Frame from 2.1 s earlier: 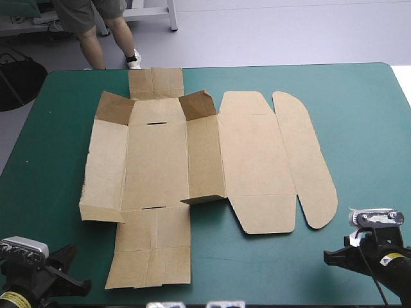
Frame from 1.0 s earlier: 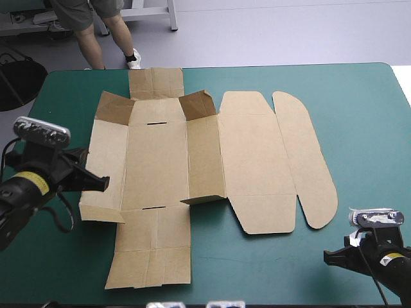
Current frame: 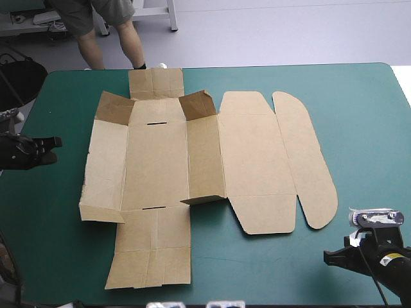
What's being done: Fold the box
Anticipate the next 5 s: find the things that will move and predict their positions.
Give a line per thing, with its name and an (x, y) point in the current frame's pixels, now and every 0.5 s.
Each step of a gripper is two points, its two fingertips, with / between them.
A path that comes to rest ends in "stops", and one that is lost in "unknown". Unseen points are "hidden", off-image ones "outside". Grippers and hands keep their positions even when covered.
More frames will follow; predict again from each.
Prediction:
brown cardboard box: (200, 169) (201, 169) (201, 169) (201, 169) (197, 165) (195, 161) (218, 168) (223, 191) (247, 212) (243, 215) (239, 219)
left gripper: (55, 156)/(56, 160) (77, 165)/(72, 171) (99, 174)/(89, 182) (115, 178)/(102, 187) (113, 164)/(105, 171) (111, 150)/(109, 154) (139, 125)/(135, 127) (170, 118)/(167, 115) (209, 128)/(208, 124) (207, 140)/(206, 136) (205, 152)/(205, 148)
right gripper: (345, 241)/(349, 239) (345, 241)/(349, 239) (345, 241)/(349, 239) (345, 241)/(349, 239) (345, 241)/(349, 239) (345, 241)/(349, 239) (345, 241)/(349, 239) (345, 241)/(349, 239) (345, 240)/(349, 237) (341, 206)/(344, 203) (336, 170)/(339, 165)

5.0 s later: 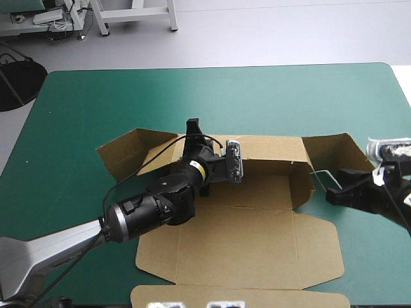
brown cardboard box: (239, 219) (239, 219) (239, 219) (238, 219) (236, 219) (236, 219) (234, 217) (232, 217) (231, 217) stops
right gripper: (337, 175)/(340, 171) (326, 104)/(327, 100) (328, 122)/(330, 118) (327, 142)/(328, 139) (324, 158)/(325, 154) (323, 160)/(324, 156) (325, 155)/(326, 151) (322, 159)/(323, 155) (314, 171)/(315, 167) (306, 184)/(308, 180) (298, 183)/(300, 179)

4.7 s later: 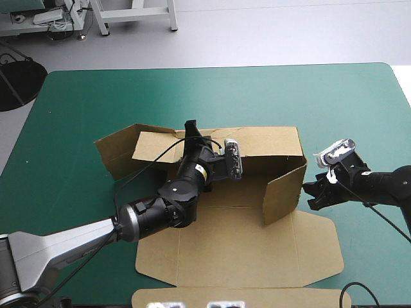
brown cardboard box: (229, 216) (229, 215) (229, 214) (229, 214) (230, 214) (230, 214) (231, 212) (224, 206) (218, 203) (220, 201) (220, 200)
left gripper: (205, 150)/(204, 146) (205, 150)/(205, 146) (206, 155)/(204, 143) (210, 169)/(206, 137) (214, 165)/(209, 131) (215, 133)/(207, 124) (170, 107)/(166, 111) (80, 97)/(85, 99) (49, 108)/(54, 110) (49, 121)/(54, 123) (56, 124)/(60, 126)
right gripper: (303, 189)/(304, 185) (295, 179)/(296, 175) (291, 173)/(292, 169) (292, 172)/(294, 169) (293, 172)/(296, 169) (294, 171)/(298, 168) (292, 166)/(299, 163) (281, 152)/(290, 151) (273, 146)/(282, 145) (276, 139)/(285, 139) (283, 130)/(295, 130)

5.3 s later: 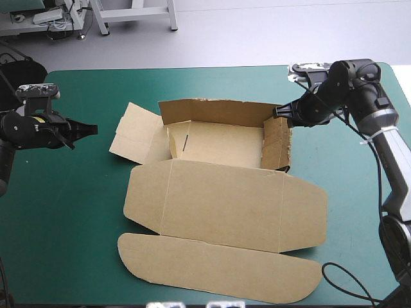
brown cardboard box: (220, 200) (220, 200) (227, 199) (223, 168) (204, 142) (192, 145) (194, 152) (202, 156) (202, 160) (196, 163) (194, 163)
left gripper: (58, 124)/(62, 126) (59, 127)/(64, 129) (55, 129)/(57, 132) (59, 127)/(59, 131) (70, 114)/(70, 119) (71, 103)/(72, 107) (85, 97)/(86, 101) (110, 92)/(110, 97) (120, 91)/(120, 96) (122, 93)/(122, 99) (132, 99)/(133, 104)
right gripper: (288, 125)/(302, 126) (279, 148)/(296, 146) (276, 143)/(288, 141) (287, 113)/(296, 113) (287, 94)/(295, 95) (277, 94)/(286, 96) (270, 95)/(279, 97) (264, 95)/(273, 96) (257, 96)/(266, 97) (250, 98)/(259, 98) (247, 97)/(257, 98)

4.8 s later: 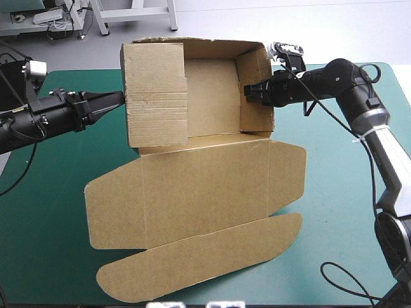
brown cardboard box: (194, 164) (192, 166) (185, 183) (181, 191) (213, 208) (209, 219) stops
left gripper: (124, 95)/(125, 100) (138, 107)/(139, 112) (128, 129)/(128, 134) (114, 136)/(113, 141) (150, 159)/(150, 163) (157, 164)/(154, 167) (165, 166)/(163, 169) (167, 152)/(165, 156) (162, 130)/(159, 134) (125, 95)/(128, 98) (76, 130)/(80, 135)
right gripper: (247, 98)/(256, 99) (244, 99)/(254, 100) (231, 112)/(241, 113) (230, 125)/(239, 125) (256, 149)/(264, 147) (253, 164)/(262, 161) (248, 163)/(259, 161) (244, 148)/(253, 146) (250, 130)/(256, 129) (274, 109)/(281, 108) (263, 112)/(286, 112)

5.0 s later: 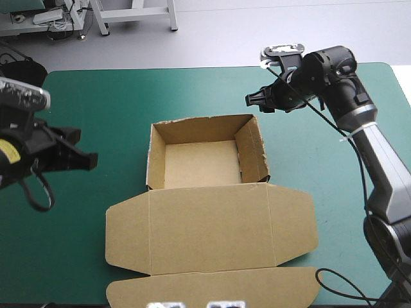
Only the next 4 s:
brown cardboard box: (211, 218) (211, 218) (211, 217) (271, 205) (354, 195) (358, 199) stops
left gripper: (76, 130)/(80, 135) (66, 217)/(70, 220) (83, 242)/(87, 245) (93, 235)/(97, 238) (95, 234)/(99, 237) (94, 233)/(98, 236) (88, 229)/(92, 233) (90, 239)/(94, 241) (90, 239)/(94, 243)
right gripper: (263, 112)/(286, 112) (255, 146)/(274, 144) (259, 160)/(268, 158) (315, 142)/(324, 140) outside outside (402, 128)/(410, 129) (355, 187)/(359, 181) (333, 245)/(337, 241)

